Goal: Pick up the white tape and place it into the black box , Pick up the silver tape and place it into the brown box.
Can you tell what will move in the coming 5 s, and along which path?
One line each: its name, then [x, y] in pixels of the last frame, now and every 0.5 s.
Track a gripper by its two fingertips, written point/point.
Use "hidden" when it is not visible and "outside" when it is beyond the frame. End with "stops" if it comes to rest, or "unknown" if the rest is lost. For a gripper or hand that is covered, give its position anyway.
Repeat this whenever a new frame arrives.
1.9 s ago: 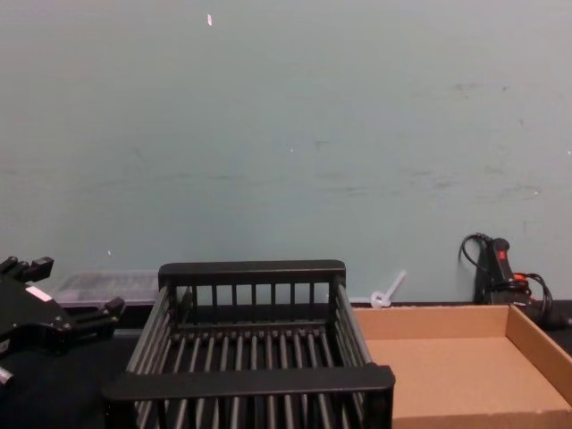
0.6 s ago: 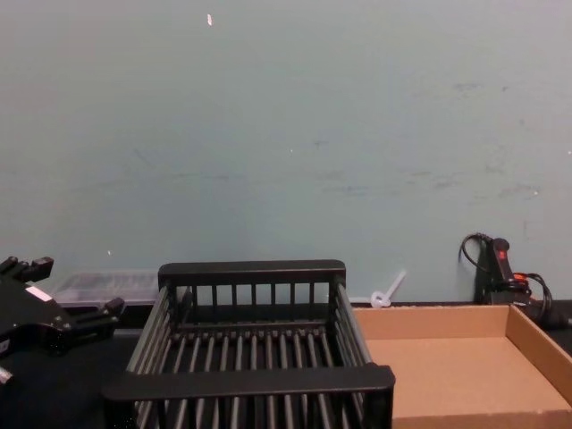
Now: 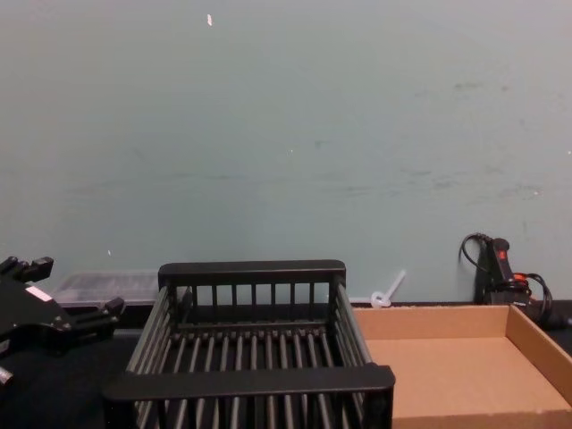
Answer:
white tape roll: hidden hidden hidden hidden hidden hidden hidden hidden [552, 330] [502, 308] [419, 285]
right gripper: outside outside outside outside outside outside outside outside [531, 365]/[541, 348] [473, 340]/[482, 323] [386, 315]/[394, 299]

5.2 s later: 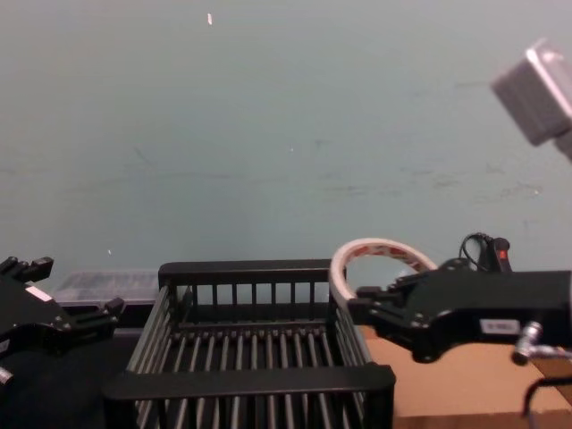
white tape roll: [385, 280] [328, 279] [325, 278] [322, 338] [315, 379] stops
right gripper: [353, 310]/[362, 294] [296, 307]/[305, 293] [293, 307]/[302, 292] [285, 312]/[304, 289] [274, 322]/[313, 282] [272, 328]/[325, 277] [293, 322]/[345, 272] [401, 336]/[444, 284] [477, 405]/[514, 354] [484, 427]/[522, 423] outside

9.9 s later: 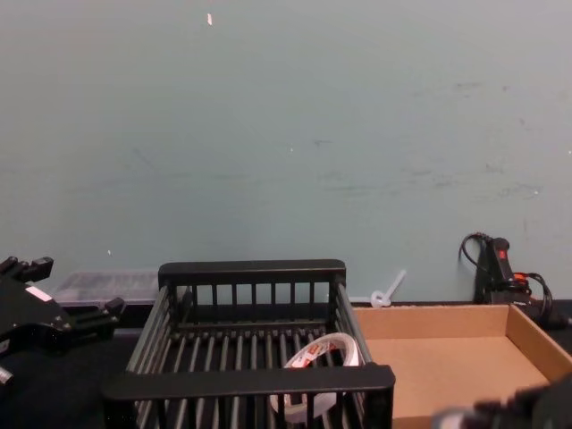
silver tape roll: [461, 427] [462, 394] [463, 360] [464, 340] [465, 347] [465, 382] stops
right gripper: [467, 426]/[479, 410] [467, 386]/[479, 373] [467, 347]/[479, 335] [467, 323]/[480, 313] [465, 325]/[484, 310] [452, 332]/[492, 302] [449, 334]/[498, 300] [451, 315]/[505, 284] [503, 302]/[563, 256] [528, 335]/[570, 290] [527, 336]/[570, 291]

